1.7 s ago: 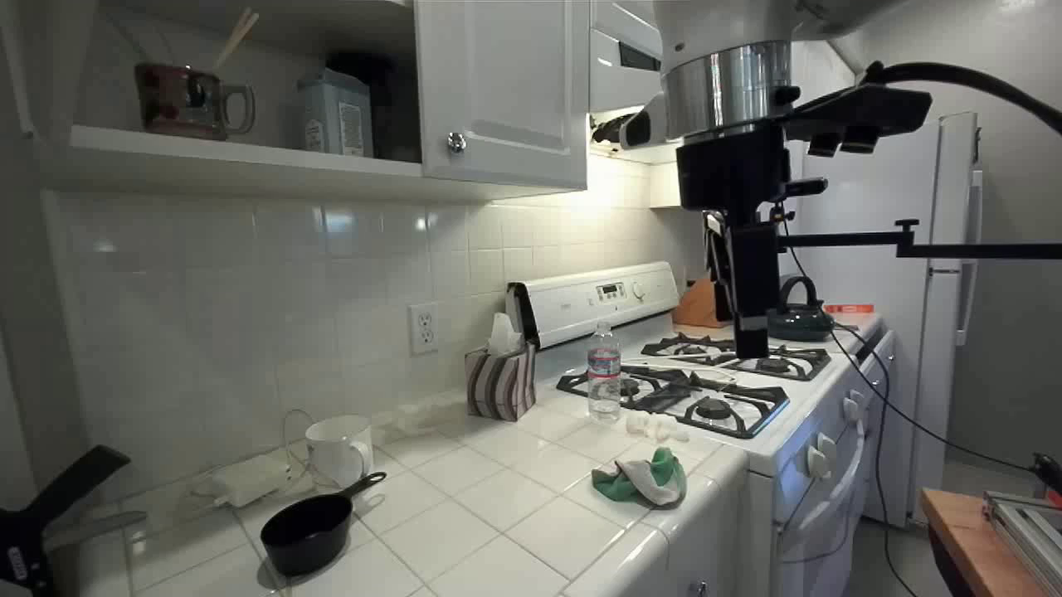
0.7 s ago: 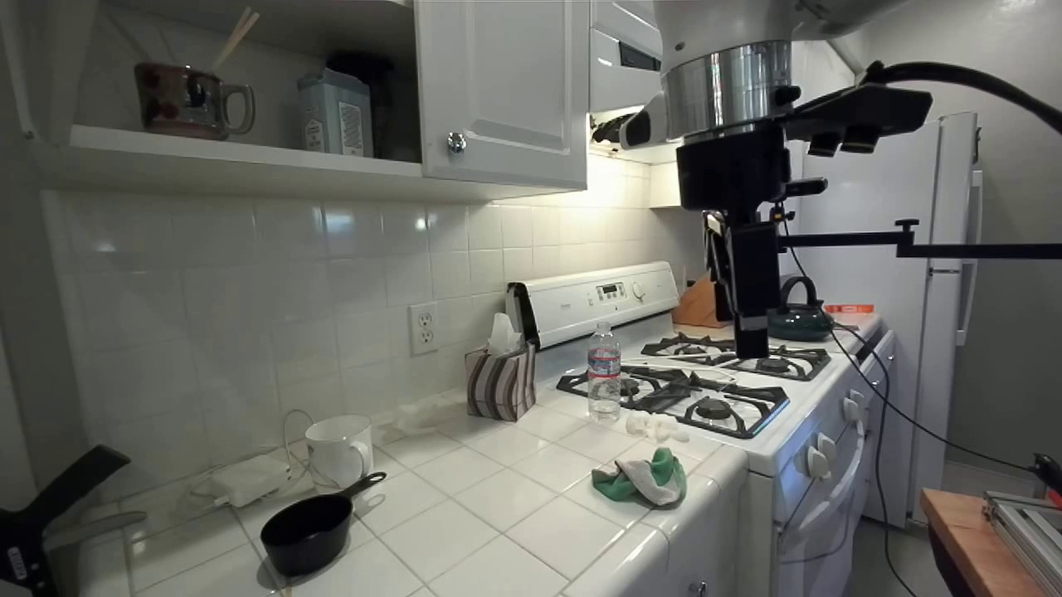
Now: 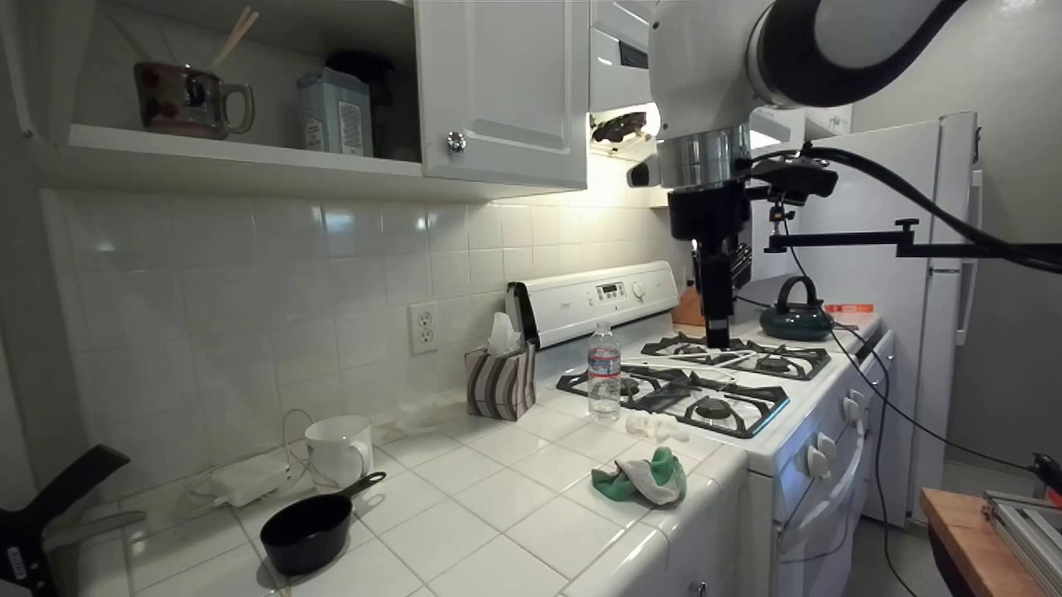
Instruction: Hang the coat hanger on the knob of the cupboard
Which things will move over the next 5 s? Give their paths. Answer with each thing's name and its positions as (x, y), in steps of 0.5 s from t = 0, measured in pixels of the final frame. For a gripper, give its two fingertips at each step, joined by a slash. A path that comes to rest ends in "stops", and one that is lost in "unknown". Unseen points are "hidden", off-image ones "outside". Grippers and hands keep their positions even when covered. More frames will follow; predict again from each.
gripper: (710, 315)/(716, 346) (757, 330)/(750, 353) (818, 348)/(795, 365) (814, 348)/(788, 365) (815, 350)/(776, 363) (805, 351)/(759, 361) (791, 354)/(745, 362) (788, 355)/(742, 363) (770, 355)/(726, 361) (745, 360)/(704, 363) (737, 375)/(698, 377)

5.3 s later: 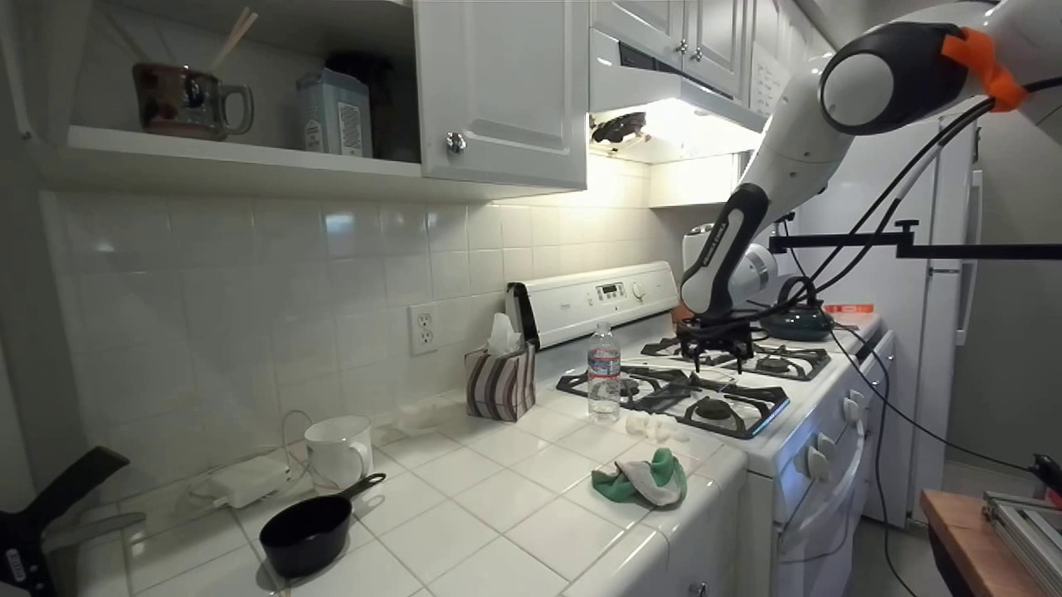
white plastic coat hanger: (682, 368) (682, 368) (682, 368) (682, 368) (682, 368) (682, 366) (679, 352) (665, 331) (652, 309) (632, 283) (610, 271)
gripper: (740, 371)/(701, 370) (743, 382)/(709, 377) (751, 383)/(724, 377) (755, 381)/(733, 374) (755, 386)/(739, 380) (752, 389)/(749, 388) (752, 370)/(749, 369) (742, 342)/(737, 341) (724, 332)/(719, 330) (702, 310)/(698, 309) (679, 295)/(675, 293)

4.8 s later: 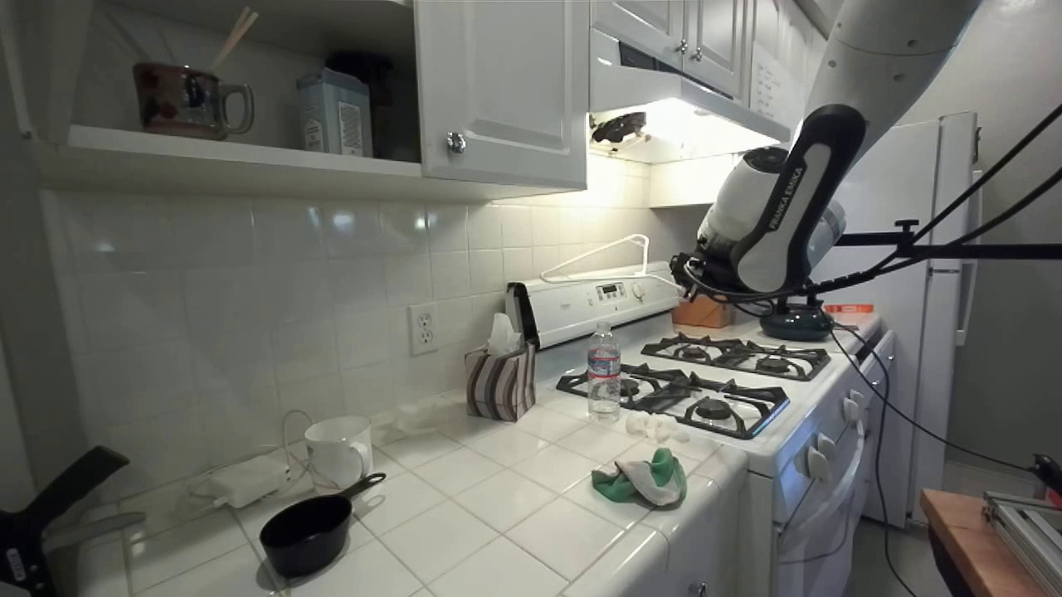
white plastic coat hanger: (619, 267) (598, 277) (602, 298) (587, 321) (573, 341) (564, 354) (545, 358) (532, 353) (527, 342) stops
gripper: (690, 298)/(685, 296) (672, 298)/(668, 297) (691, 308)/(686, 307) (684, 313)/(680, 313) (661, 332)/(657, 333) (663, 336)/(659, 337) (653, 348)/(648, 349) (648, 360)/(643, 360) (639, 354)/(634, 352) (641, 358)/(635, 356) (642, 376)/(636, 373)

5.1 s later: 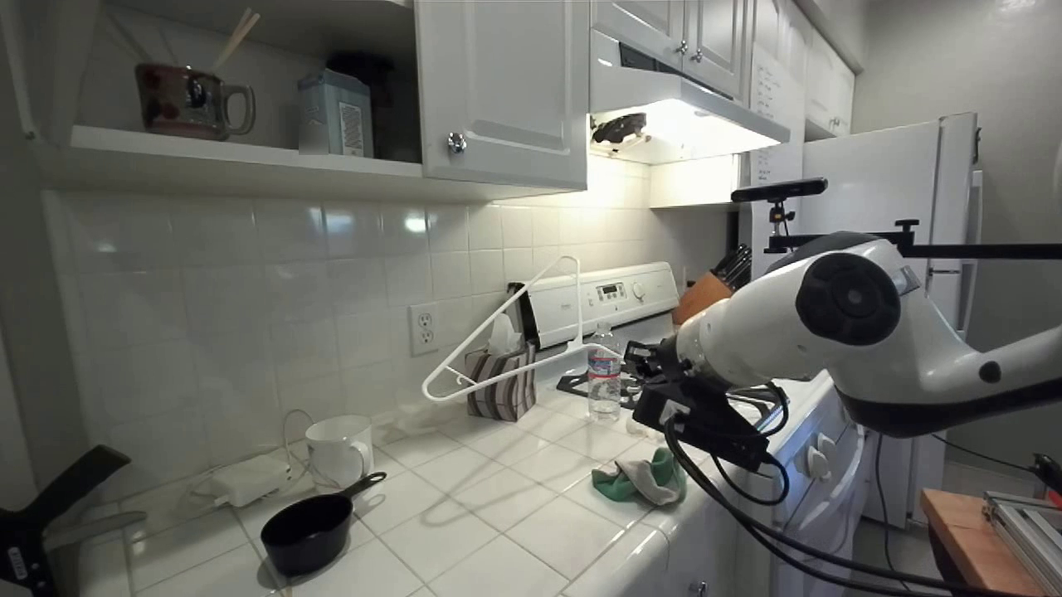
white plastic coat hanger: (526, 340) (535, 309) (527, 258) (533, 212) (544, 169) (549, 156) (537, 148) (509, 148) (503, 164) (505, 193) (503, 237)
gripper: (645, 384)/(639, 381) (648, 378)/(643, 374) (639, 344)/(634, 340) (641, 284)/(636, 279) (647, 260)/(642, 255) (647, 262)/(643, 257) (621, 242)/(617, 237) (584, 242)/(580, 237) (576, 267)/(572, 262) (580, 288)/(567, 273) (583, 322)/(543, 292)

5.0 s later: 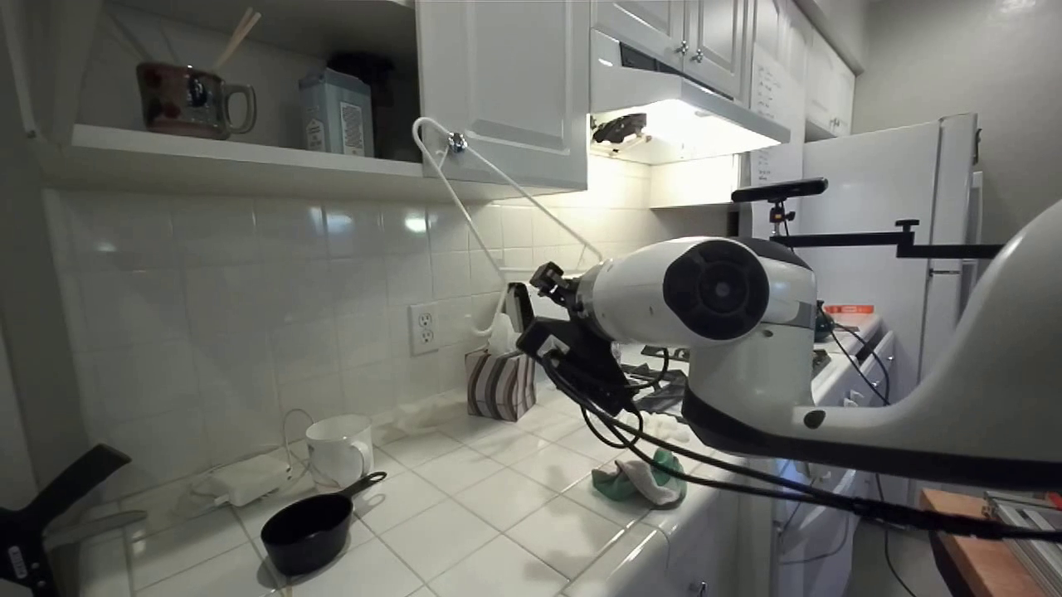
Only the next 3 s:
white plastic coat hanger: (503, 237) (402, 243) (503, 232) (498, 235) (499, 234) (393, 240) (491, 237)
gripper: (583, 322)/(543, 292) (575, 356)/(522, 331) (599, 365)/(555, 342) (628, 373)/(587, 353) (649, 399)/(609, 393) (665, 364)/(629, 358) (672, 365)/(637, 369)

